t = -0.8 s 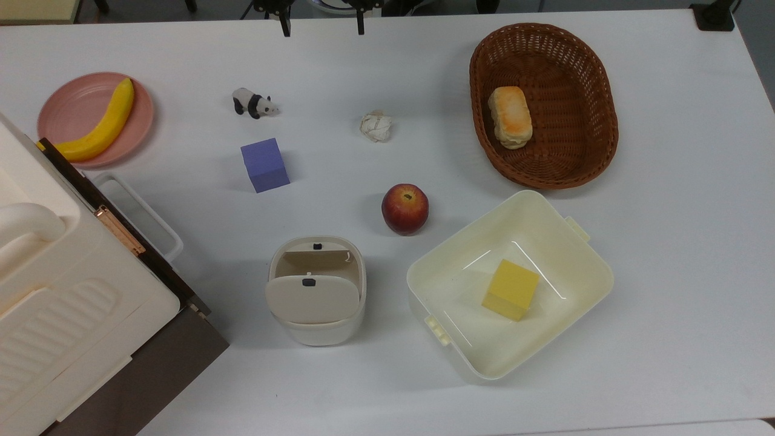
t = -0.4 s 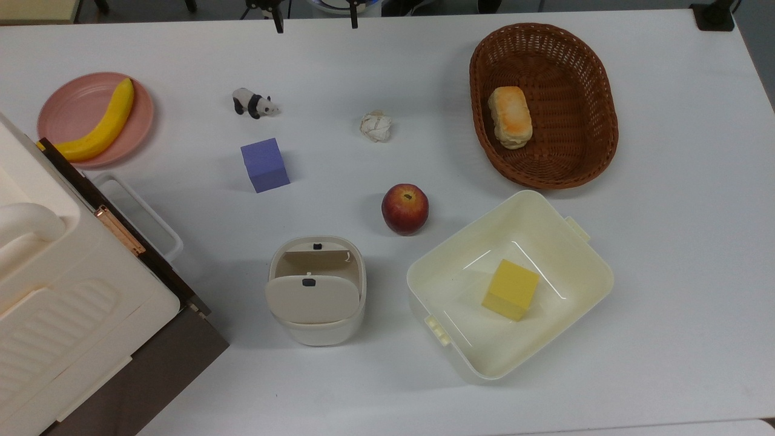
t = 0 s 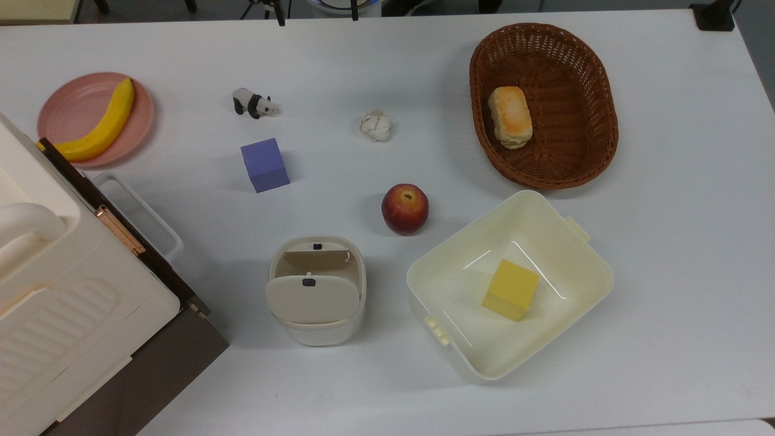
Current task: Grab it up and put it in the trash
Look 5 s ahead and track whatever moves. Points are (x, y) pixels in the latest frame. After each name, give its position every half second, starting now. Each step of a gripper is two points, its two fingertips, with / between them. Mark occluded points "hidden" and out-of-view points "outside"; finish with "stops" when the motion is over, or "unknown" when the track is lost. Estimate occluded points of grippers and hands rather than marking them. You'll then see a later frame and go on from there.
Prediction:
crumpled white paper ball: (377, 126) (377, 126) (377, 126) (377, 126) (377, 126) (377, 126) (377, 126) (377, 126) (376, 126) (373, 130) (352, 145)
gripper: (284, 21)/(351, 16) (288, 29)/(353, 23) (284, 45)/(347, 46) (310, 78)/(369, 84) (343, 98)/(397, 100) (349, 100)/(400, 102) (351, 112)/(398, 114) (352, 116)/(399, 117) (351, 127)/(397, 129) (368, 132)/(380, 132) (355, 155)/(367, 156)

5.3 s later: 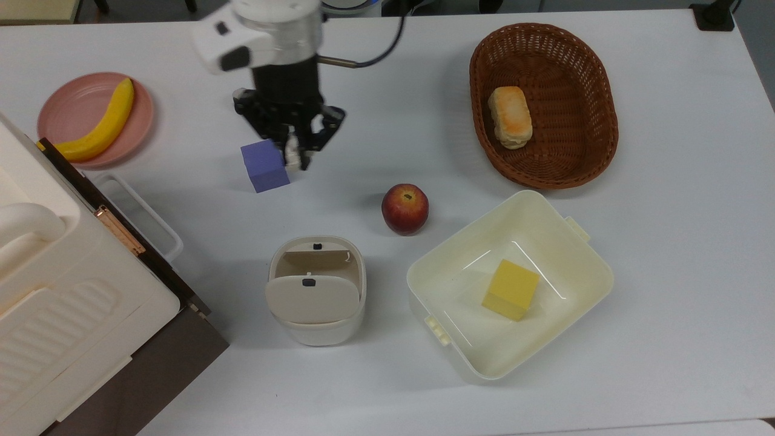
crumpled white paper ball: (292, 150) (261, 199) (274, 232) (302, 242) (302, 249) hidden hidden hidden hidden hidden hidden
gripper: (293, 162)/(307, 165) (254, 224)/(271, 228) (266, 243)/(281, 248) (302, 253)/(318, 257) (296, 260)/(312, 266) (277, 253)/(328, 269) (267, 206)/(330, 226) (264, 79)/(331, 88) (260, 38)/(327, 39) stops

